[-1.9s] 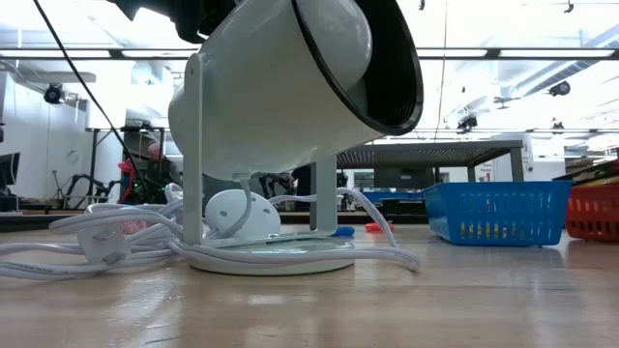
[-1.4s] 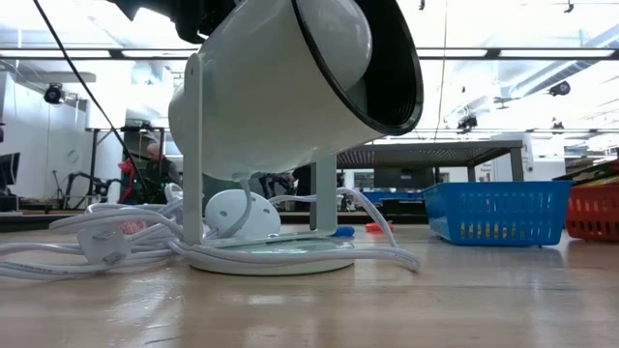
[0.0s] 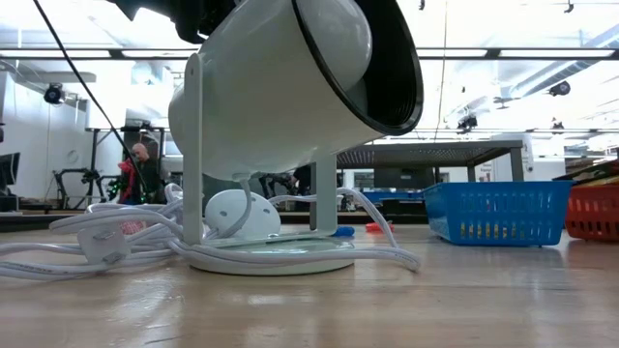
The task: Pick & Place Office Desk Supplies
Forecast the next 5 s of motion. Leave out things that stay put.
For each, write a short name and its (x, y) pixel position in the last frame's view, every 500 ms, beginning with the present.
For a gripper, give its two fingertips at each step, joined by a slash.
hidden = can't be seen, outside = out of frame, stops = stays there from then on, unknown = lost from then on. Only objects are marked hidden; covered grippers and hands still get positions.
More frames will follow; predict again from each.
robot's left gripper: (288, 38)/(281, 39) (288, 39)/(280, 40) (288, 39)/(280, 40) (288, 39)/(280, 40) (286, 43)/(278, 44) (286, 43)/(278, 44) (286, 43)/(278, 44) (286, 43)/(278, 44) (286, 44)/(278, 45) (286, 44)/(278, 44) (283, 50)/(274, 50)
robot's right gripper: outside outside outside (614, 41)/(610, 55) (488, 46)/(485, 51) (482, 48)/(480, 53) (453, 63)/(452, 65) (403, 98)/(406, 97) (389, 109)/(394, 108) (403, 112)/(405, 116) (345, 80)/(349, 87)

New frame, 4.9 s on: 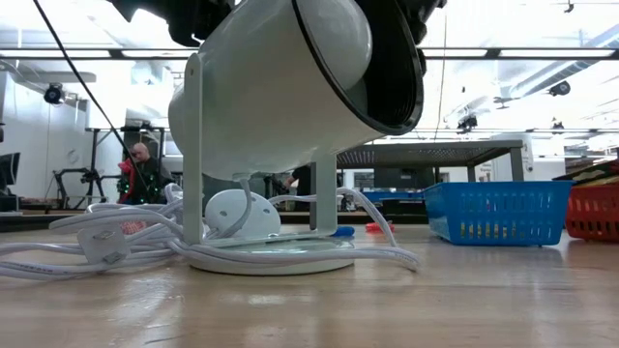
robot's left gripper: (284, 48)/(276, 48) (282, 51)/(273, 52) (278, 59)/(269, 60) (271, 71)/(260, 71) (274, 67)/(263, 68) (273, 69)/(262, 70) (273, 69)/(262, 69) (272, 69)/(261, 70) (266, 80)/(253, 81) stops
robot's right gripper: (354, 87)/(357, 93) (337, 74)/(342, 81) (375, 121)/(379, 121) (409, 163)/(411, 160) (377, 167)/(381, 168) (380, 175)/(384, 175) (377, 176)/(383, 177) (376, 190)/(379, 191) (374, 209)/(378, 209) (381, 209)/(384, 209) (369, 207)/(373, 207)

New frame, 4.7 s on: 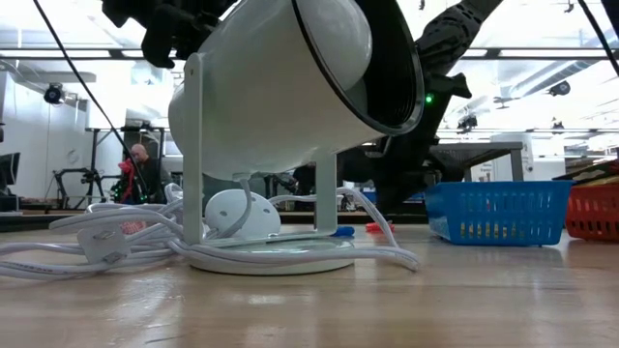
red coil wrist keychain: (379, 228) (379, 228) (379, 228) (379, 228) (376, 226) (374, 223) (382, 224) (406, 231) (411, 232) stops
blue plastic basket: (497, 213) (500, 213) (504, 213) (507, 213) (507, 213) (507, 213) (519, 213) (539, 214) stops
robot's right gripper: (380, 210)/(384, 210) (373, 209)/(376, 209) (375, 210)/(378, 211) (374, 217)/(378, 218) (377, 218)/(380, 218) (375, 224)/(379, 225) (356, 226)/(359, 227) (405, 212)/(408, 212) (387, 197)/(389, 197) stops

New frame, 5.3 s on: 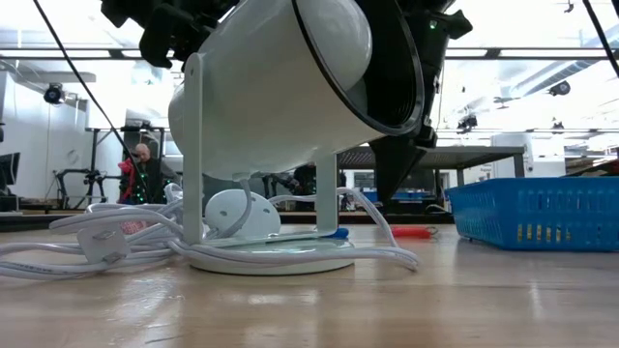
red coil wrist keychain: (411, 232) (411, 232) (411, 232) (411, 232) (411, 232) (411, 232) (406, 209) (399, 181) (429, 109) hidden hidden
robot's right gripper: (384, 197)/(385, 196) (384, 195)/(386, 195) (393, 198)/(401, 197) (398, 207)/(406, 207) (397, 227)/(405, 227) (401, 235)/(406, 234) (401, 233)/(401, 233) (390, 188)/(390, 188) (428, 107)/(428, 107) outside outside

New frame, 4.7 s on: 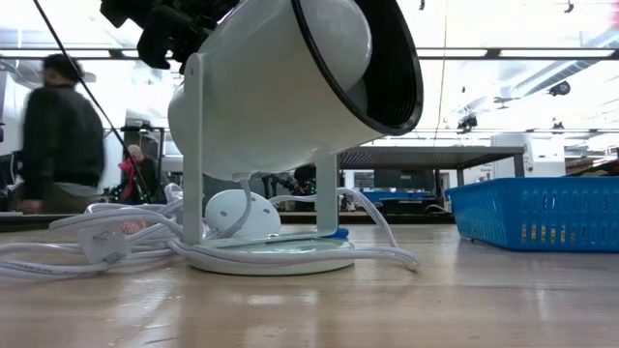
robot's left gripper: (261, 88)/(248, 88) (268, 80)/(258, 81) (269, 80)/(259, 80) (268, 80)/(259, 80) (268, 80)/(259, 80) (268, 80)/(258, 81) (267, 82)/(257, 82) stops
robot's right gripper: outside outside outside outside outside outside outside (505, 4)/(512, 11) (400, 51)/(406, 52) (351, 70)/(353, 72) (337, 79)/(337, 82)

